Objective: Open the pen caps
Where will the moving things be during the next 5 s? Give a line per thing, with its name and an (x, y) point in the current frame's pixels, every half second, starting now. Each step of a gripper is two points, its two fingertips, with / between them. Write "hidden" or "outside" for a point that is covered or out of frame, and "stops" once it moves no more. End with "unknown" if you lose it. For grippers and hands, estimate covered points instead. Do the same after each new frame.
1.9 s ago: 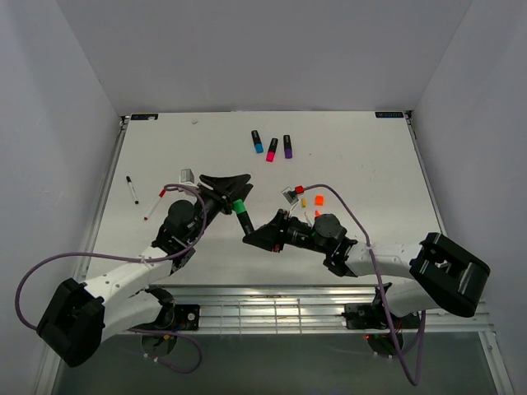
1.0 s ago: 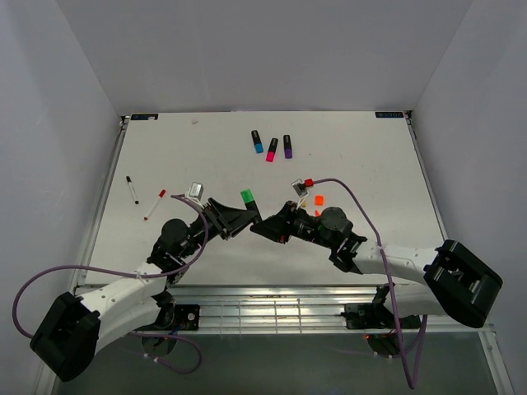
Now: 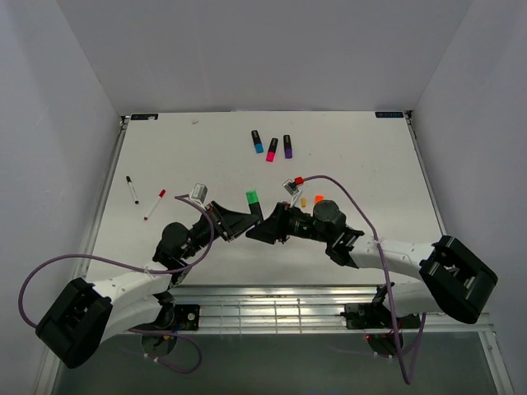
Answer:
green highlighter with black body: (256, 211) (258, 225) (258, 225) (262, 224) (263, 223) (262, 225) (260, 226) stops
green highlighter cap: (252, 197) (244, 215) (244, 216) (254, 210) (259, 207) (257, 209) (255, 211) (252, 211) (253, 211) (254, 212) hidden
robot's left gripper: (258, 217)/(258, 216) (260, 228)/(261, 227) (260, 231)/(261, 231) (262, 229)/(263, 228) (263, 228)/(264, 227) (263, 230)/(264, 229) (263, 232)/(265, 230) (265, 230)/(265, 230) (267, 237)/(268, 237) (263, 232)/(265, 231) (263, 230)/(265, 229)
robot's right gripper: (246, 232)/(252, 229) (272, 202)/(286, 200) (274, 211)/(276, 211) (263, 224)/(264, 224) (262, 228)/(262, 228) (263, 231)/(263, 231) (257, 232)/(257, 232) (258, 230)/(260, 230) (253, 201)/(265, 197) (250, 205)/(264, 203) (247, 212)/(260, 209)

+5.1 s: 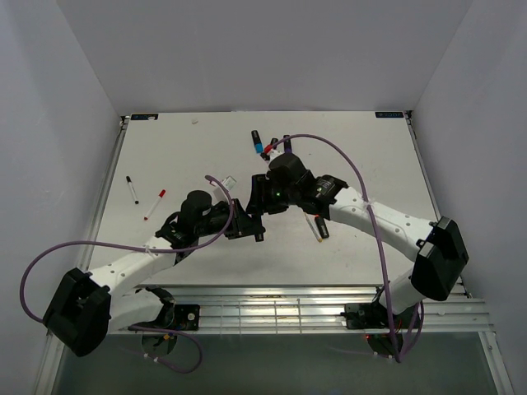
green highlighter with black body: (257, 225) (256, 225) (254, 210) (256, 209) (256, 218) (258, 243) (265, 243) (266, 240) (266, 237) (265, 231) (266, 243)
green highlighter cap: hidden hidden hidden (258, 193) (259, 202) (263, 227) (270, 227) (271, 223) hidden hidden hidden
robot's left gripper: (263, 229)/(264, 229) (262, 229)/(263, 229) (259, 211)/(260, 211) (263, 214)/(264, 214) (262, 233)/(263, 233) (261, 259)/(262, 258) (271, 247)/(271, 246) (272, 243)/(272, 243) (272, 243)/(272, 242) (272, 235)/(272, 235) (272, 247)/(273, 247)
robot's right gripper: (247, 211)/(258, 209) (249, 208)/(255, 208) (249, 186)/(256, 186) (254, 189)/(260, 189) (264, 178)/(270, 179) (281, 168)/(290, 169) (276, 219)/(281, 218) (268, 221)/(270, 221) (261, 222)/(261, 222) (258, 210)/(260, 210) (267, 193)/(270, 194)

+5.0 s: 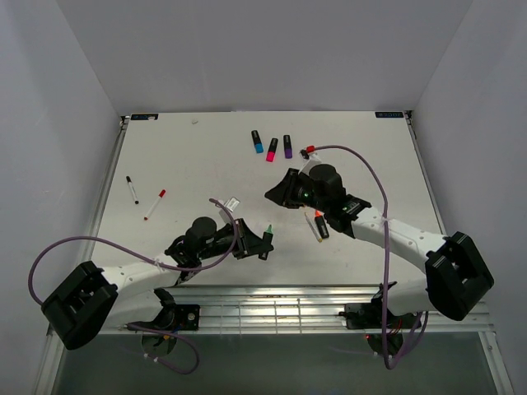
green highlighter with black body: (266, 244) (264, 246) (268, 248) (272, 248) (274, 249) (273, 250) (271, 251) (271, 251) (271, 252) (274, 251) (280, 248)
green highlighter cap: hidden hidden hidden (298, 216) (298, 216) (298, 216) (298, 216) (298, 216) hidden hidden (296, 202)
robot's left gripper: (272, 247)/(273, 247) (269, 250)/(271, 250) (271, 253)/(273, 252) (277, 252)/(279, 251) (279, 253)/(280, 252) (277, 256)/(279, 256) (277, 256)/(278, 255) (277, 256)/(278, 255) (276, 257)/(277, 256) (278, 258)/(279, 257) (285, 252)/(286, 251)
robot's right gripper: (267, 193)/(270, 194) (283, 206)/(287, 206) (289, 211)/(292, 210) (290, 205)/(299, 205) (291, 190)/(302, 189) (301, 221)/(305, 220) (297, 230)/(301, 229) (293, 223)/(296, 223) (290, 210)/(292, 210) (289, 211)/(299, 210) (280, 232)/(290, 232)

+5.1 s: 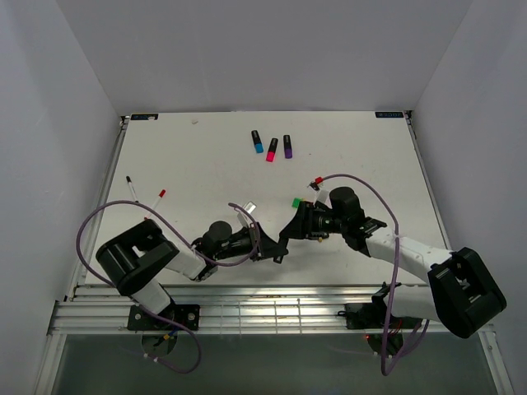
green highlighter with black body: (282, 247) (285, 244) (282, 243) (289, 228) (307, 231) (307, 230) (305, 232) stops
robot's left gripper: (287, 251)/(288, 251) (291, 248)/(292, 247) (286, 248)/(290, 246) (259, 242)/(272, 241) (243, 221)/(265, 219) (209, 217)/(231, 209) (171, 209)/(194, 200) (143, 197)/(167, 191) (143, 203)/(165, 201) (149, 209)/(169, 207) (153, 209)/(165, 208)
robot's right gripper: (279, 234)/(288, 234) (281, 236)/(284, 237) (279, 233)/(281, 234) (285, 216)/(289, 217) (303, 224)/(307, 224) (303, 225)/(307, 224) (299, 226)/(311, 224) (280, 225)/(291, 220) (280, 224)/(290, 217) (282, 227)/(292, 220) (282, 227)/(292, 220)

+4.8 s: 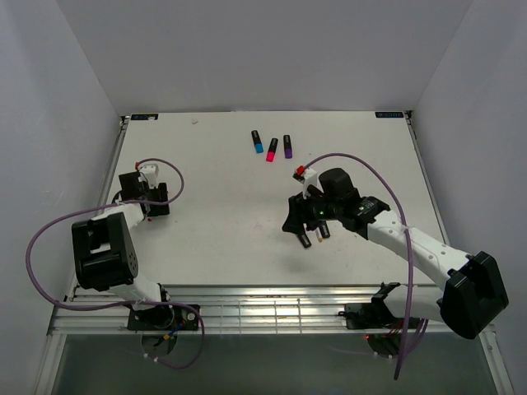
thin white pen with red ends: (155, 206) (159, 206) (196, 206) (243, 224) (247, 222) (249, 219) (250, 218) (252, 216) (257, 239) (275, 244) (286, 234)
small red pen cap: hidden (161, 192) (201, 191) (250, 207) (255, 205) (255, 202) (255, 201) (255, 196) hidden (276, 187) (284, 202)
robot's left gripper: (151, 209)/(168, 208) (159, 206)/(161, 206) (201, 195)/(203, 196) (244, 226)/(245, 226) (247, 223)/(249, 223) (250, 220)/(252, 221) (257, 223)/(258, 223) (260, 217)/(260, 217) (265, 248)/(266, 248) (284, 245)/(285, 245) (291, 235)/(292, 235)
robot's right gripper: (282, 228)/(292, 221) (284, 223)/(294, 216) (279, 227)/(297, 219) (255, 207)/(266, 205) (250, 201)/(258, 201) (249, 200)/(250, 200) (249, 201)/(250, 201) (250, 192)/(251, 192) (269, 151)/(270, 151) (275, 191)/(277, 191) (281, 203)/(283, 203)

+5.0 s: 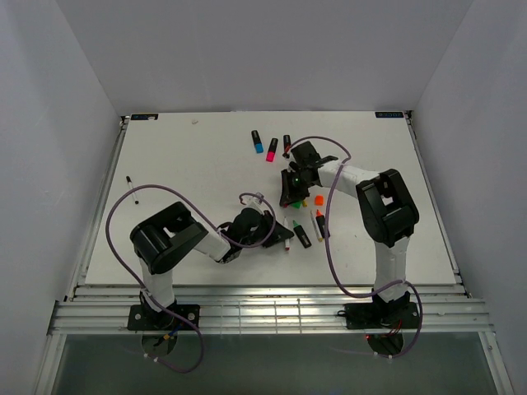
thin white pen with black cap: (133, 190) (133, 190) (133, 190) (133, 190) hidden hidden (133, 190) (129, 190) (133, 187) (199, 186) (229, 212)
robot's left gripper: (291, 235)/(292, 234) (289, 235)/(294, 231) (283, 237)/(288, 234) (233, 198)/(244, 193) (148, 200)/(161, 192) (129, 204)/(142, 195) (124, 201)/(135, 195) (125, 195)/(132, 191) (135, 191)/(137, 190) (200, 188)/(202, 187) (228, 217)/(229, 217)
robot's right gripper: (281, 204)/(284, 204) (283, 203)/(285, 202) (282, 199)/(287, 199) (279, 197)/(287, 196) (266, 221)/(277, 216) (269, 226)/(279, 219) (274, 232)/(284, 225) (276, 230)/(286, 223) (281, 229)/(291, 223) (273, 207)/(291, 201) (249, 200)/(261, 198)

